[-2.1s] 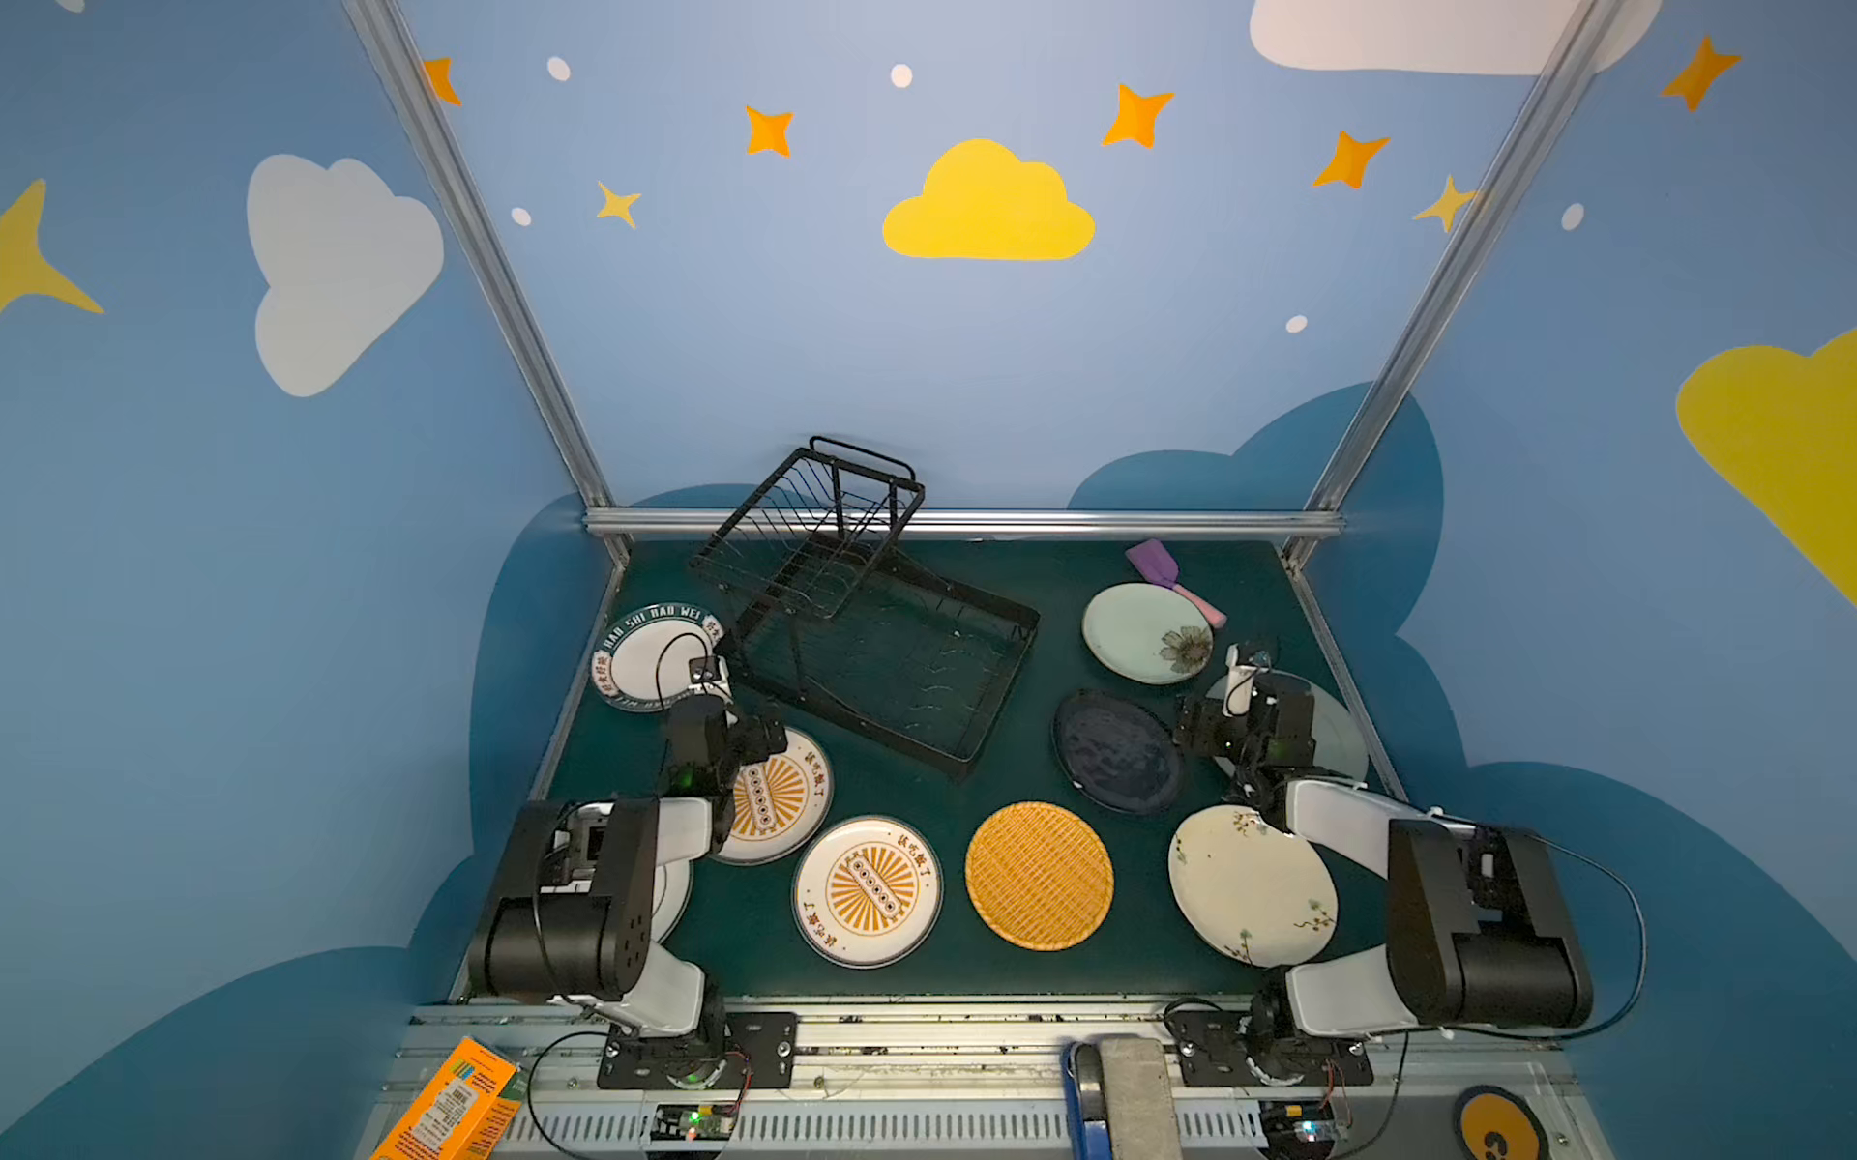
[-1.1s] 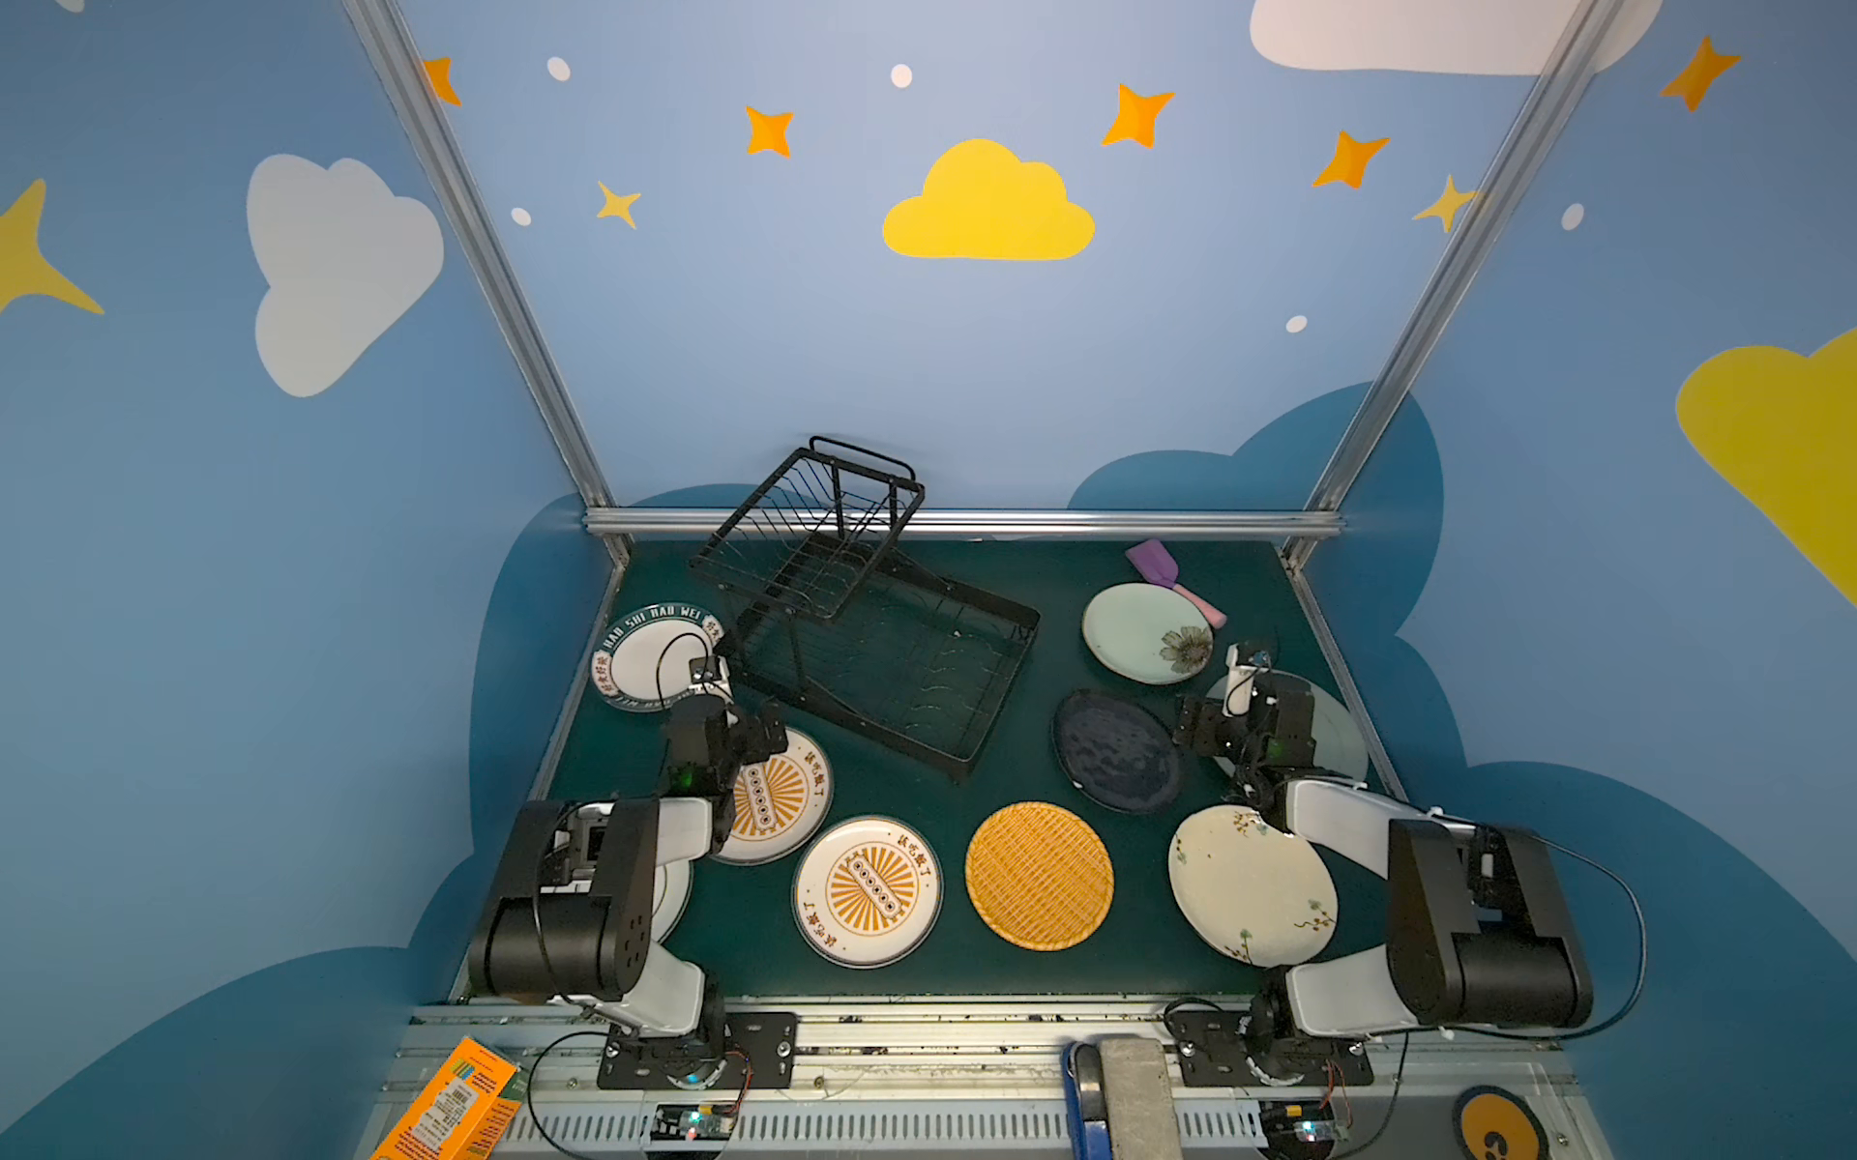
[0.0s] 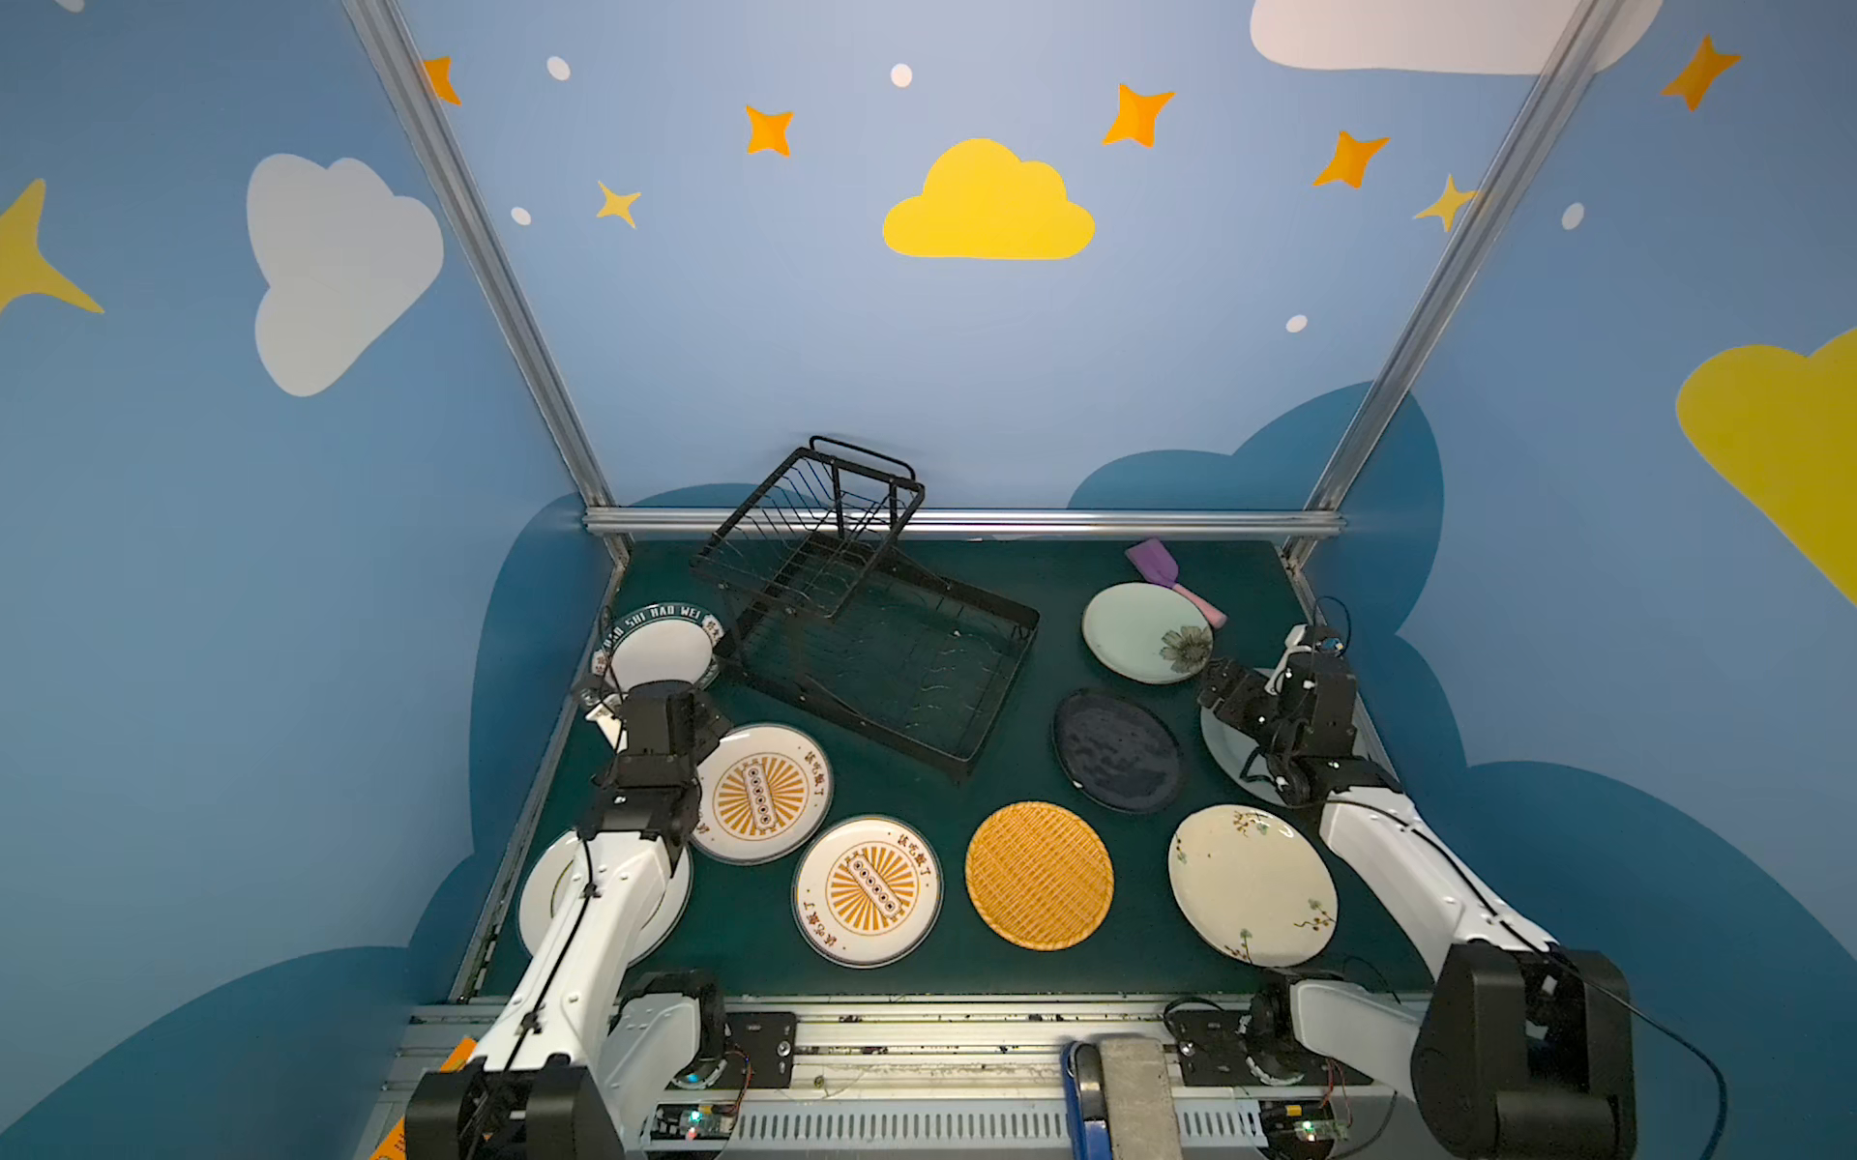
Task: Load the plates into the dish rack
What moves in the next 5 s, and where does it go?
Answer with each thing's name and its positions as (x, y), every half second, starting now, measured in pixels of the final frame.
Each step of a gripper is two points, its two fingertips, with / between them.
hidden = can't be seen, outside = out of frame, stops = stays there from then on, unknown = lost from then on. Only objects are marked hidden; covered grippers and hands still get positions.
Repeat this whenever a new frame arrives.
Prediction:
black wire dish rack: (868, 615) (868, 615) (868, 615) (870, 615) (885, 619) (899, 622) stops
robot's left gripper: (628, 749)/(694, 700) (689, 783)/(734, 723) (733, 731)/(761, 679) (749, 706)/(769, 665) (766, 712)/(786, 674) (776, 695)/(795, 657) (775, 686)/(794, 649) (772, 685)/(791, 647) (754, 682)/(775, 640) (656, 695)/(675, 630) (630, 736)/(633, 676)
robot's right gripper: (1215, 665)/(1271, 696) (1081, 629)/(1125, 642) (1015, 625)/(1048, 630) (1024, 639)/(1032, 640) (1049, 641)/(1050, 642) (1063, 659)/(1065, 659) (1065, 683)/(1065, 683) (1062, 699)/(1064, 699) (1047, 696)/(1066, 708) (1027, 640)/(1078, 661) (1048, 660)/(1096, 668)

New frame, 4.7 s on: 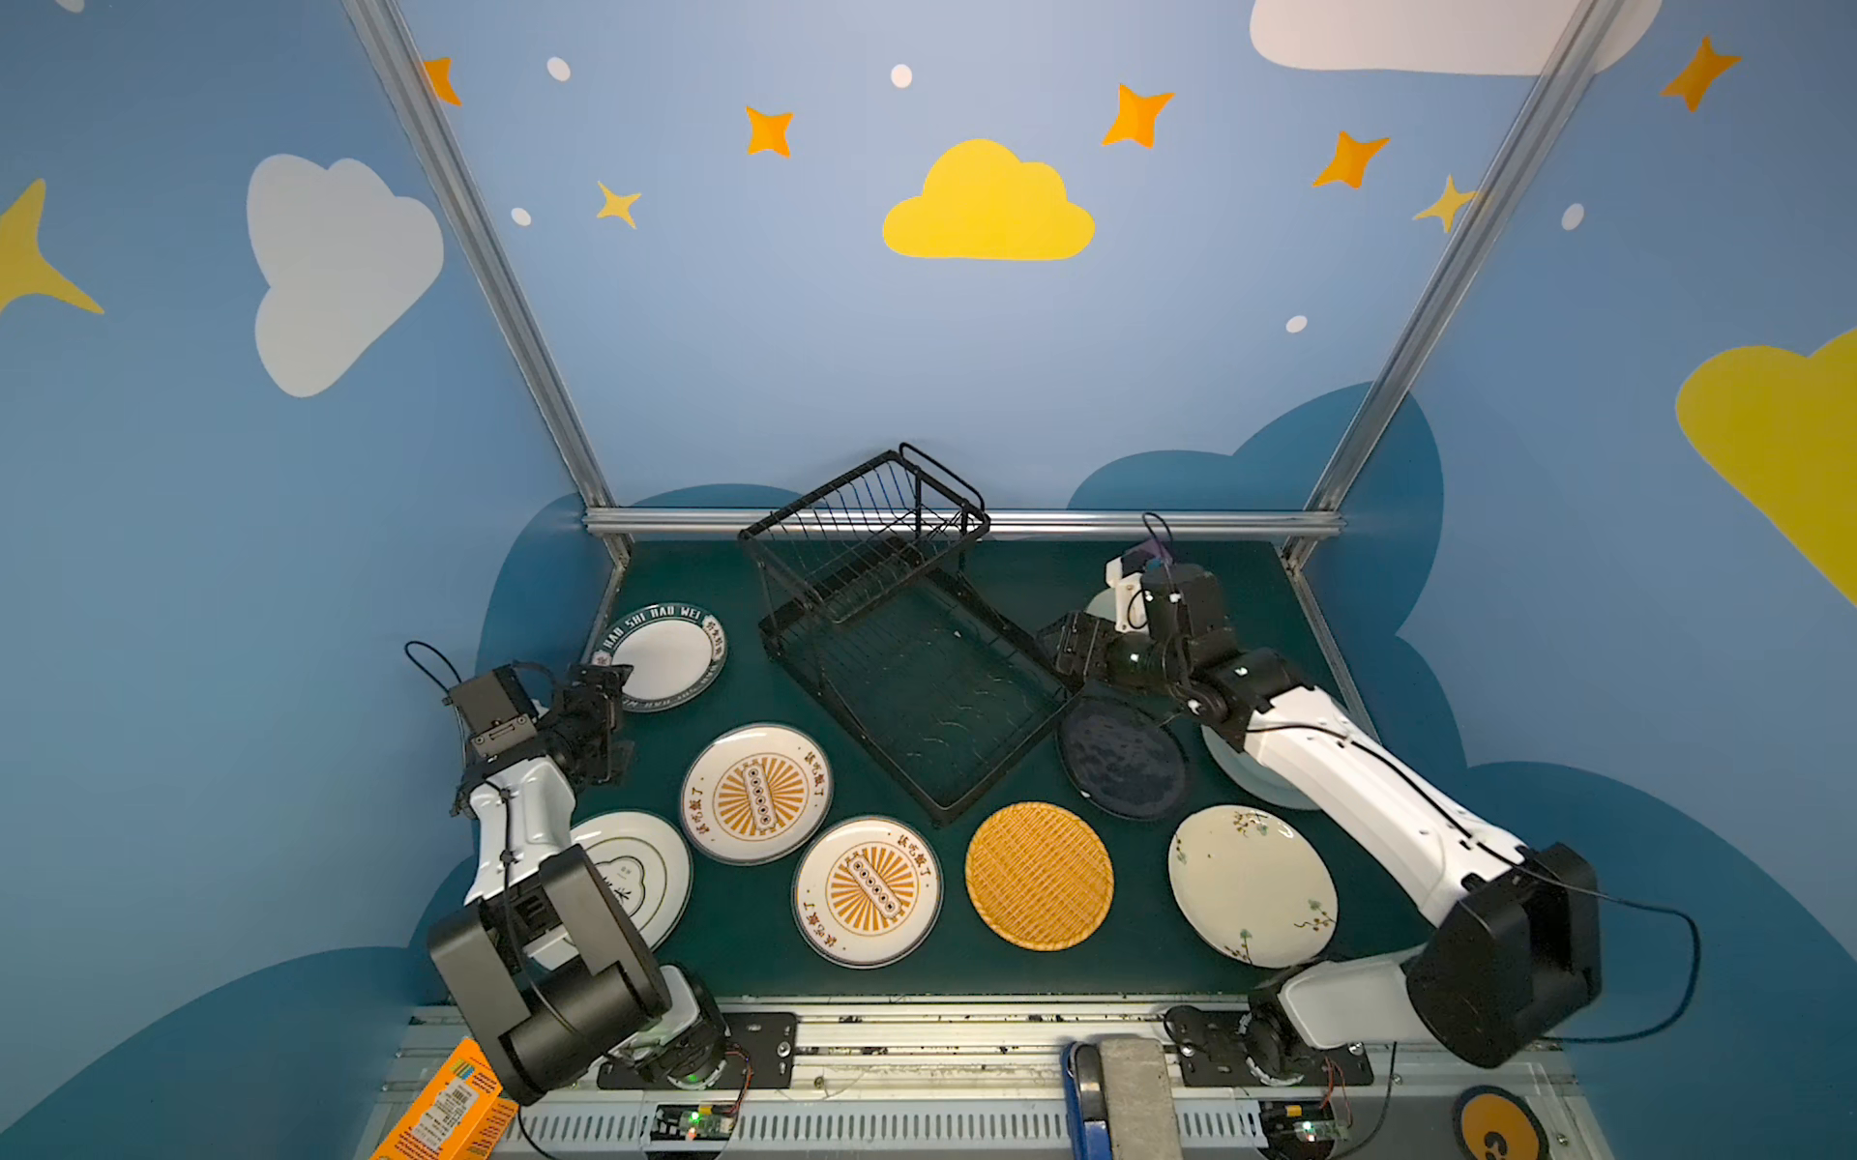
white plate with green lettered rim: (659, 655) (659, 655) (659, 655) (659, 654) (652, 650) (611, 633) (680, 583) (844, 560) (946, 567) (949, 578) (957, 583)
robot's left gripper: (623, 731)/(631, 664) (634, 731)/(637, 677) (652, 722)/(649, 685) (655, 704)/(650, 675) (649, 683)/(649, 682) (630, 686)/(630, 685) (623, 644)/(623, 642) (844, 603)/(844, 602) (896, 612)/(897, 611) stops
robot's right gripper: (1039, 636)/(1089, 650) (1054, 666)/(1101, 668) (1064, 663)/(1109, 665) (1080, 661)/(1122, 667) (1096, 653)/(1135, 662) (1096, 656)/(1136, 666) (1098, 625)/(1139, 633) (1039, 565)/(1074, 571) (1029, 554)/(1062, 561) (1041, 537)/(1080, 542) (1027, 542)/(1042, 543)

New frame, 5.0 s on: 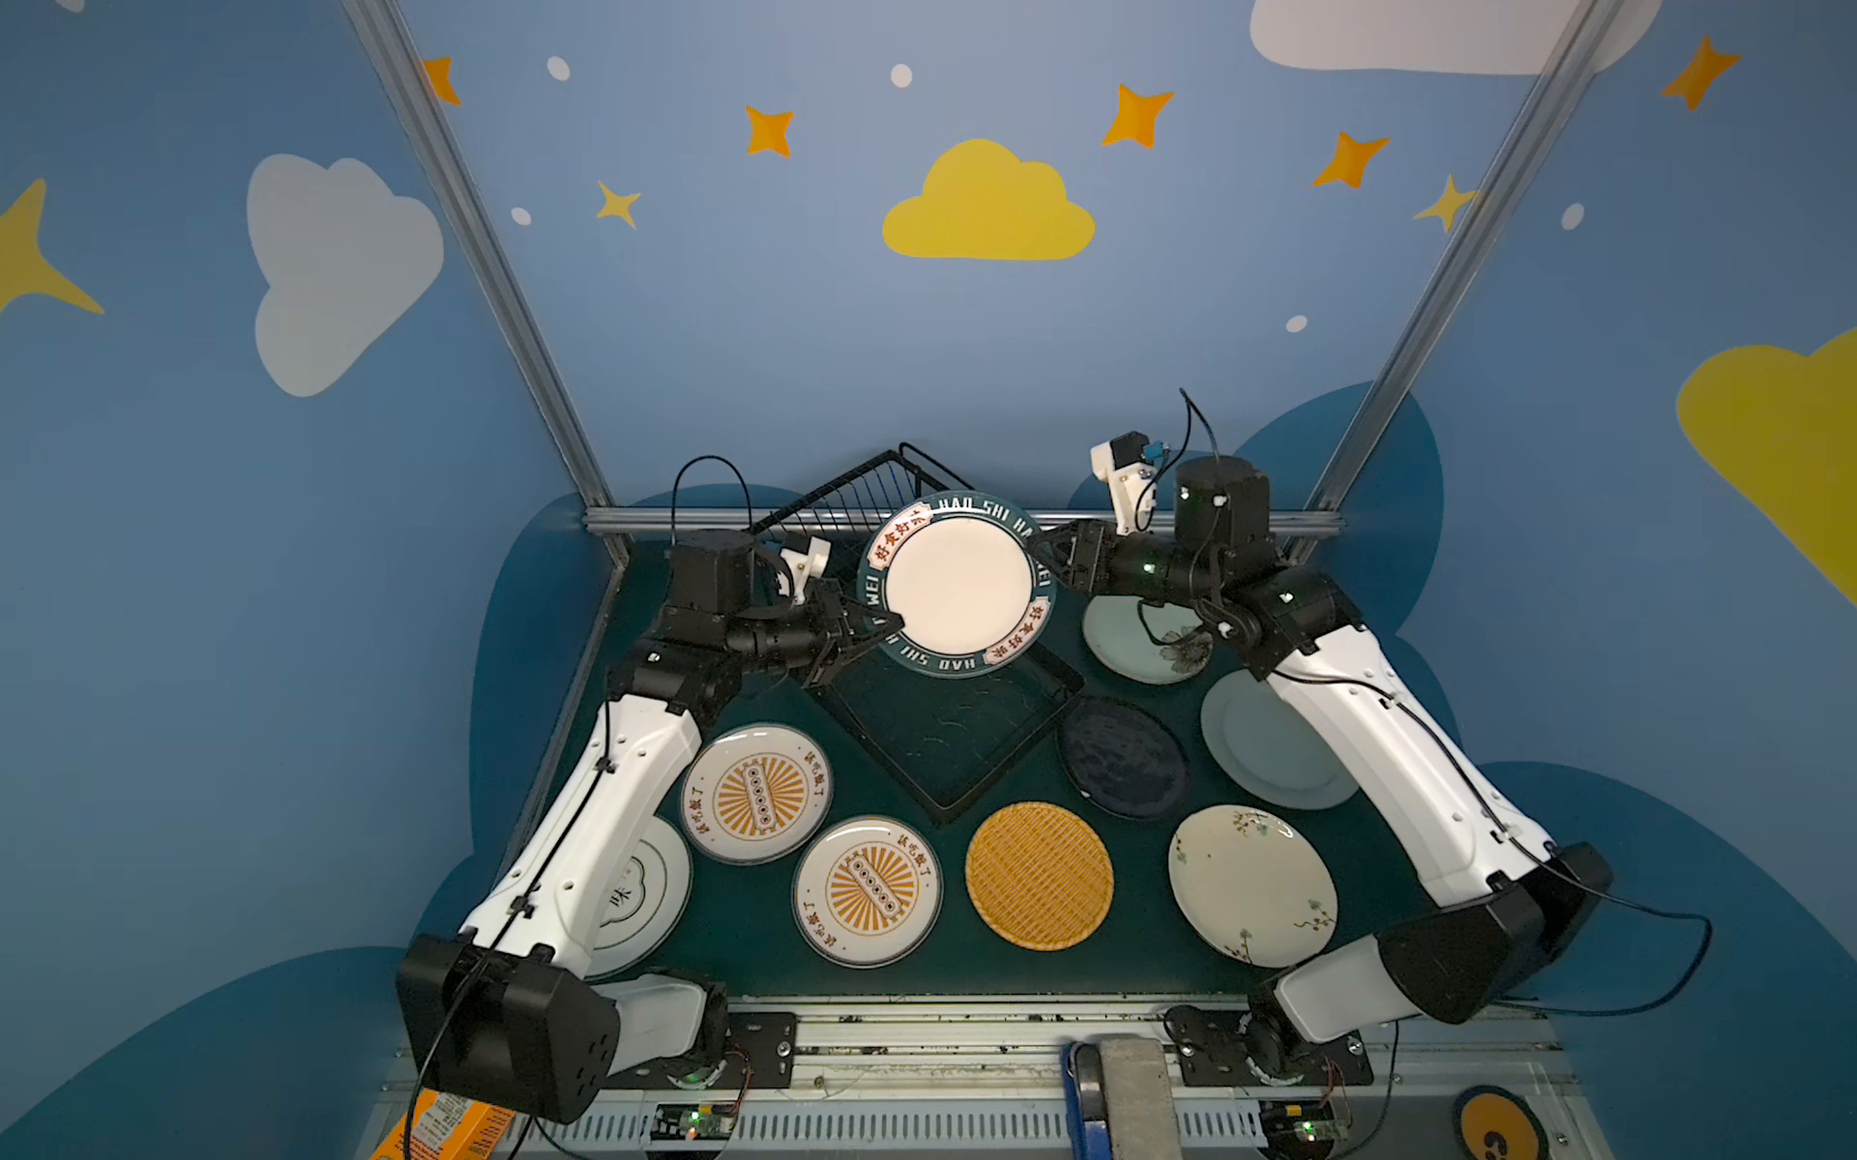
white plate with green lettered rim: (957, 583) (966, 581) (974, 550) (960, 482) (951, 431) (945, 426) (941, 434) (938, 442) (930, 458) stops
robot's left gripper: (902, 622)/(903, 621) (908, 620)/(908, 619) (858, 616)/(884, 577) (793, 704)/(831, 688) (787, 751)/(830, 743) stops
robot's right gripper: (1027, 542)/(1042, 543) (1023, 550)/(1026, 551) (1031, 545)/(1032, 545) (1017, 427)/(1018, 427) (995, 402)/(996, 402) (985, 392)/(986, 392) (987, 398)/(988, 397) (980, 409)/(981, 409) (963, 423)/(964, 423) (956, 432)/(958, 431) (946, 419)/(970, 406)

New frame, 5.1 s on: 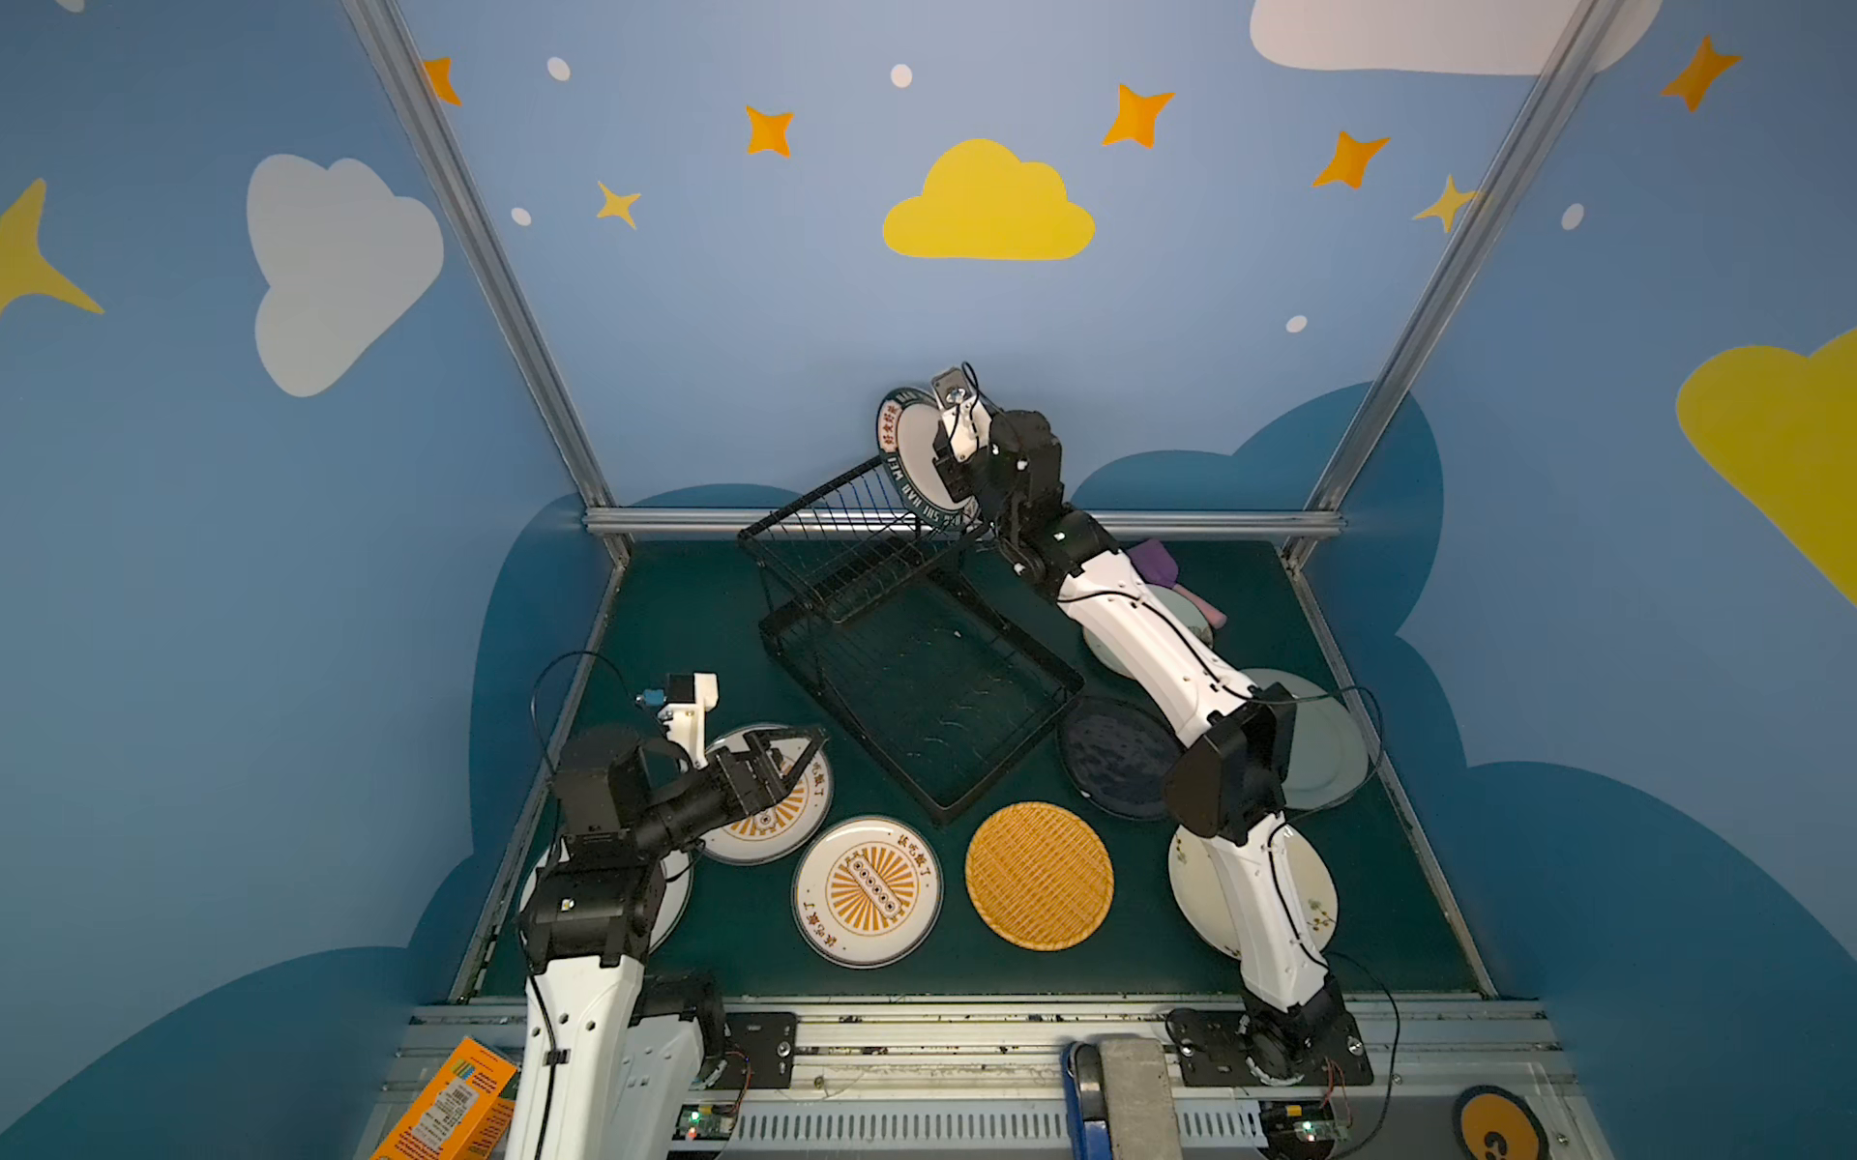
white plate with orange sunburst: (757, 792) (757, 792) (757, 792) (761, 775) (763, 760) (754, 748) (743, 754) (713, 751) (785, 728) (907, 733) (961, 693)
robot's left gripper: (782, 744)/(824, 737) (755, 757)/(802, 728) (748, 862)/(776, 796) (751, 847)/(765, 800) (756, 818)/(762, 794) (758, 807)/(759, 800) (738, 804)/(738, 802) (697, 802)/(697, 800) (752, 786)/(752, 785) (866, 777)/(867, 776) (909, 734)/(909, 733)
robot's right gripper: (944, 419)/(973, 404) (953, 431)/(1019, 399) (1029, 528)/(1099, 506) (1036, 579)/(1098, 562) (1048, 596)/(1107, 583) (1049, 616)/(1107, 603) (1053, 615)/(1111, 603) (1041, 622)/(1097, 610) (1033, 628)/(1083, 623) (1025, 657)/(1068, 660) (1026, 671)/(1040, 673)

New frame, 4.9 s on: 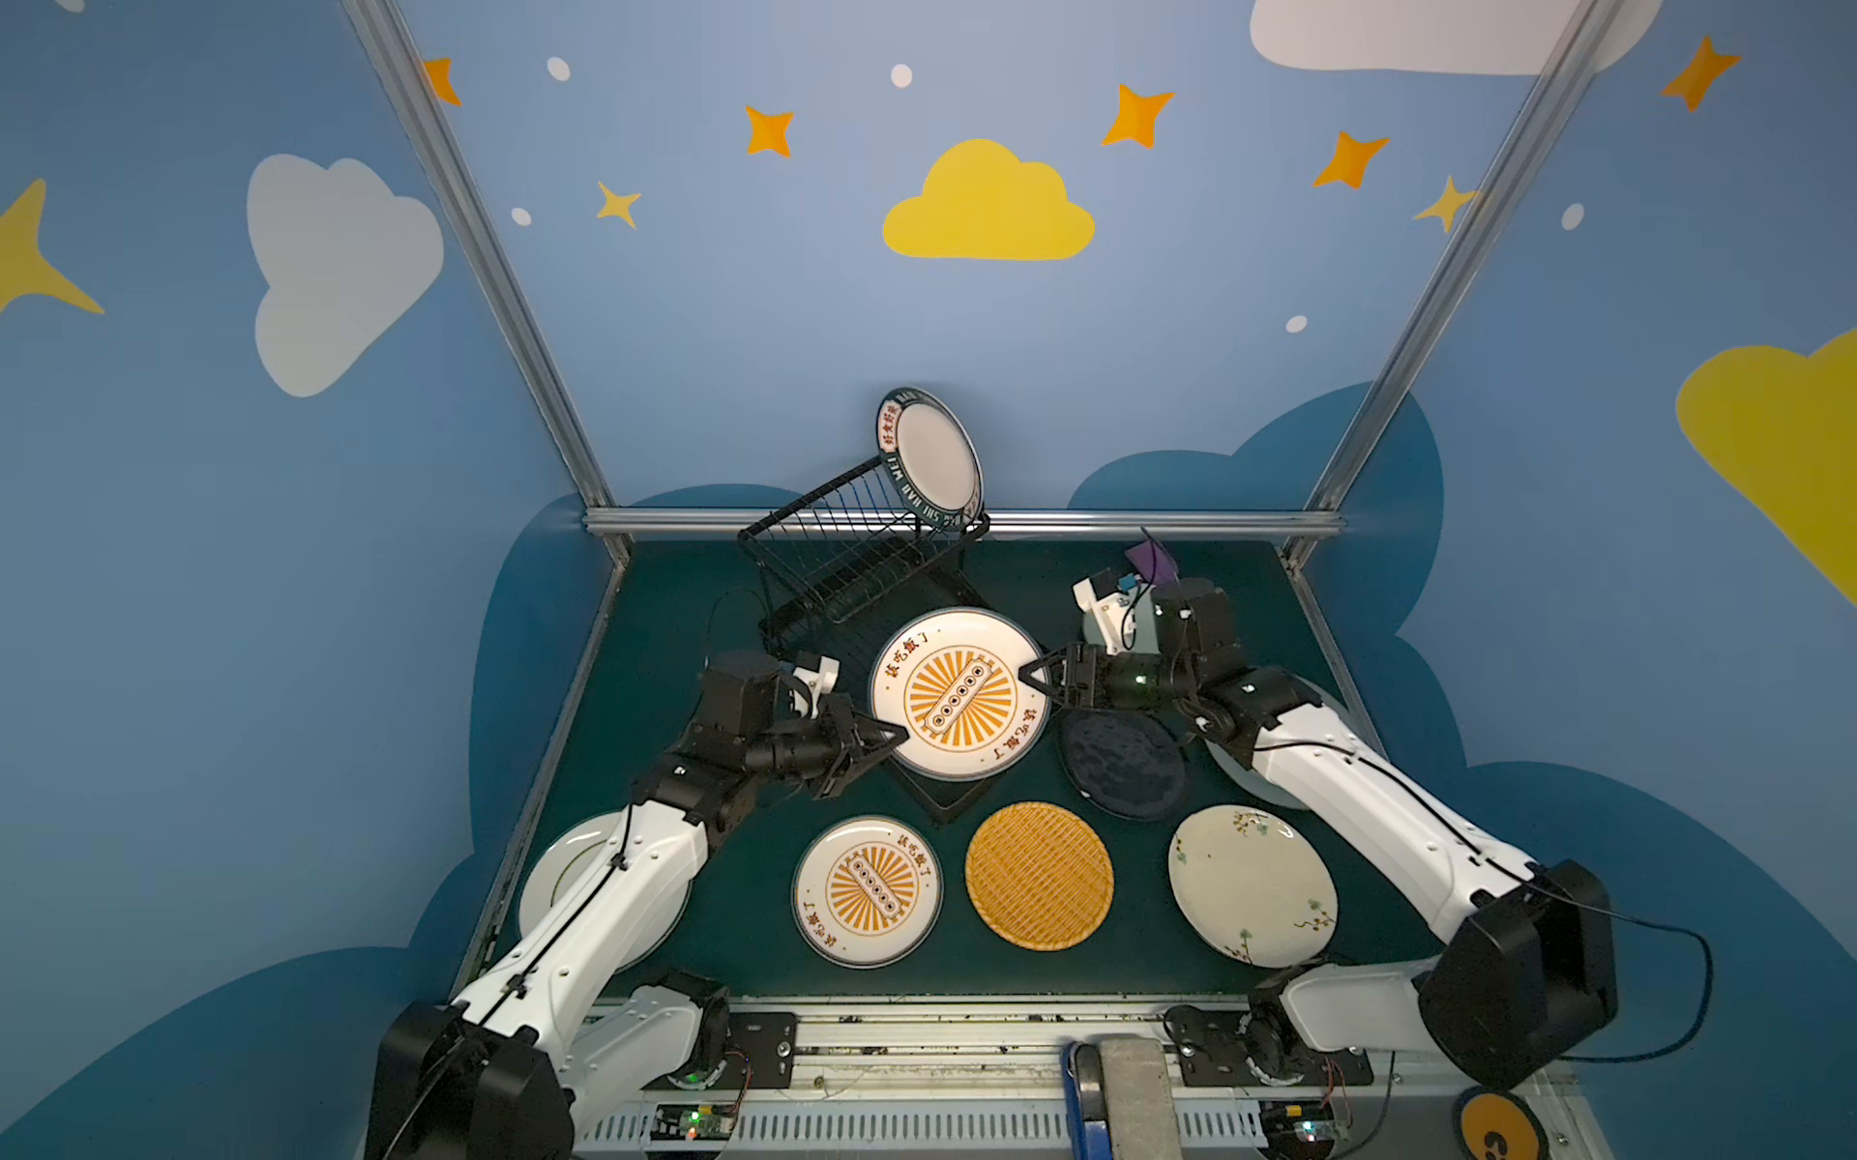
white plate with orange sunburst: (960, 693) (964, 691) (970, 688) (994, 647) (969, 526) (932, 441) (921, 444) (910, 446) (910, 451) (909, 462) (908, 467)
robot's left gripper: (907, 735)/(907, 734) (912, 733)/(913, 733) (913, 733)/(914, 732) (830, 741)/(873, 712) (778, 770)/(835, 759) (777, 761)/(834, 754) stops
robot's right gripper: (1023, 671)/(1047, 674) (1030, 669)/(1032, 669) (1026, 674)/(1027, 674) (1060, 637)/(1060, 637) (1062, 468)/(1063, 468) (985, 428)/(986, 427) (960, 419)/(961, 418) (957, 430)/(958, 429) (959, 435)/(959, 434) (953, 448)/(954, 448) (952, 454)/(952, 454)

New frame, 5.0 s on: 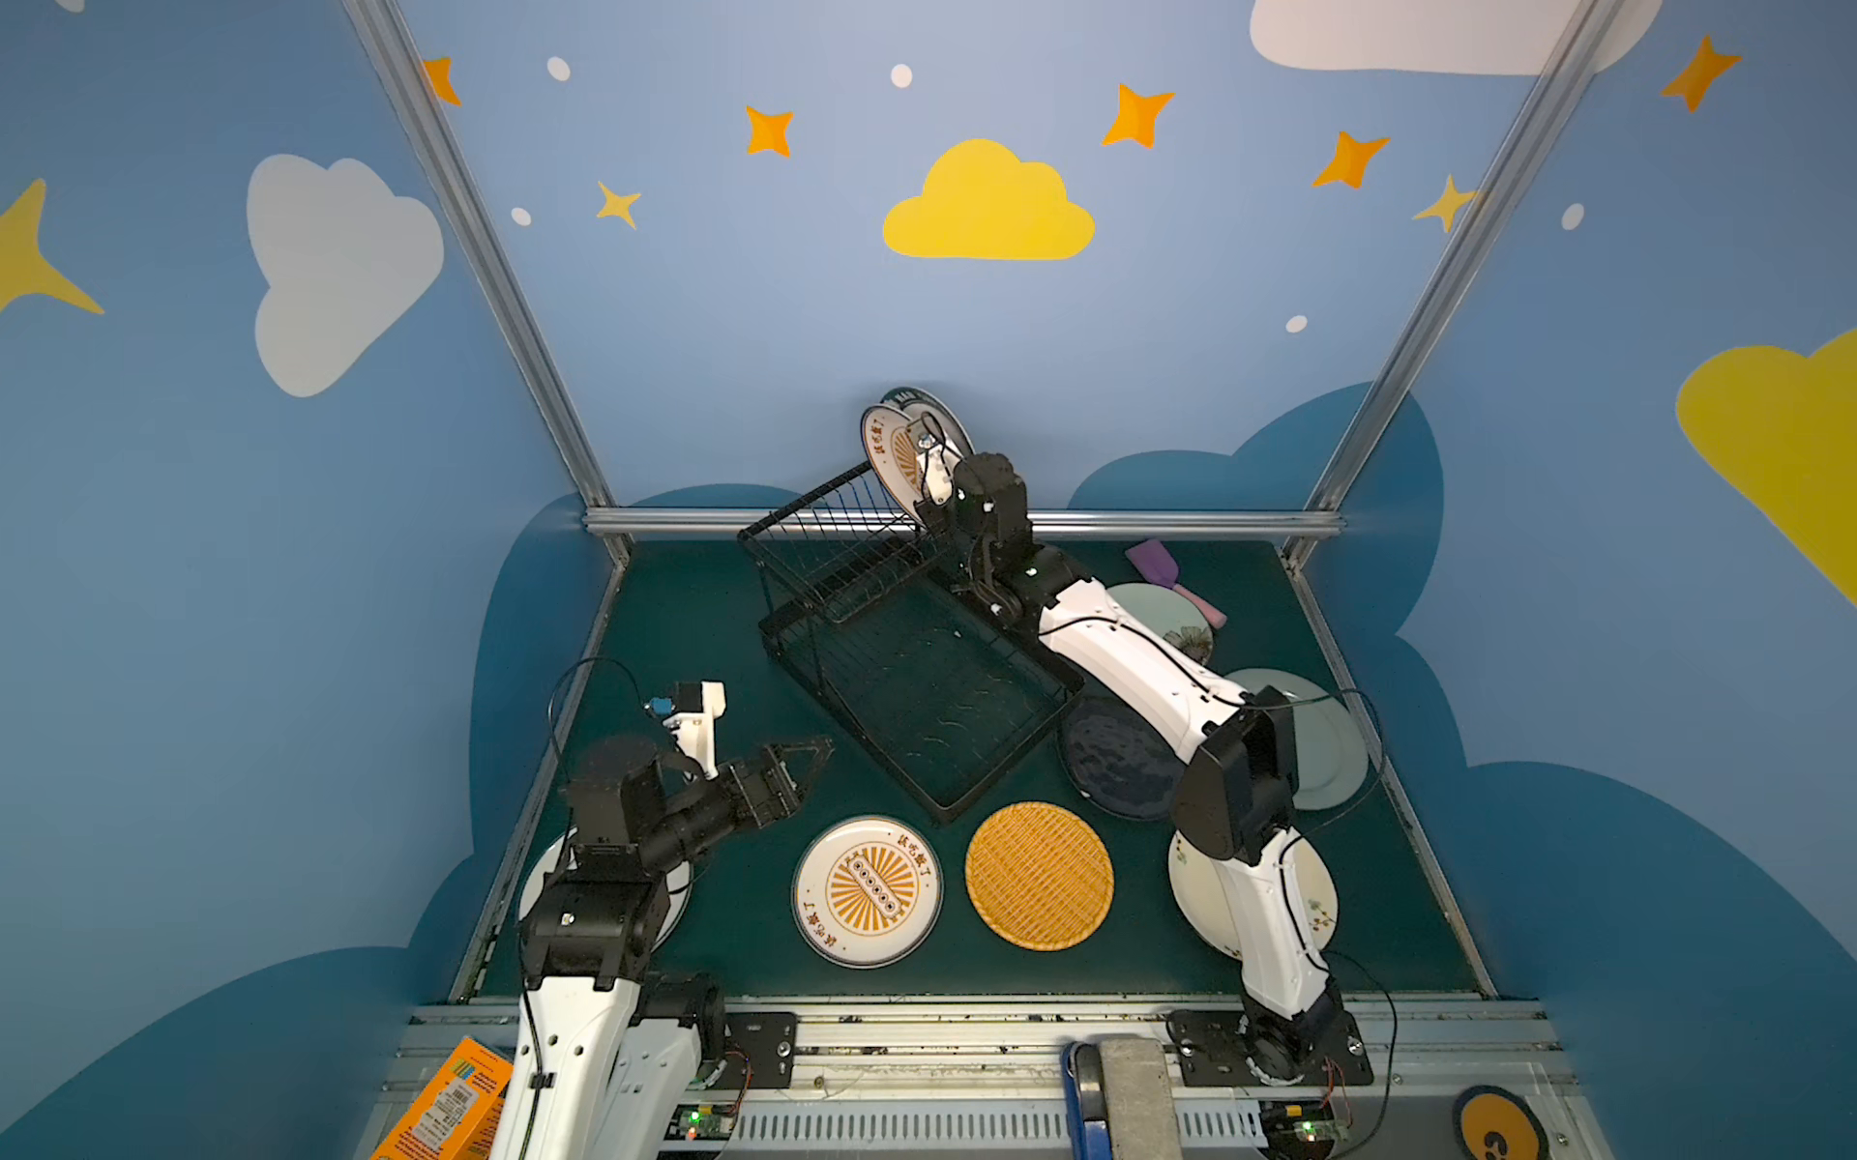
robot's left gripper: (779, 751)/(831, 747) (779, 751)/(830, 747) (779, 751)/(830, 747) (776, 750)/(827, 745) (775, 750)/(826, 745) (753, 764)/(808, 739) (633, 860)/(659, 782) (567, 932)/(578, 845) (593, 960)/(597, 874) (593, 948)/(595, 863) (598, 967)/(598, 881)
robot's right gripper: (952, 454)/(952, 454) (947, 454)/(948, 454) (936, 455)/(946, 449) (917, 462)/(947, 445) (917, 438)/(970, 408) (957, 460)/(1035, 421) (992, 604)/(1061, 570) (996, 669)/(1059, 640) (994, 680)/(1054, 654) stops

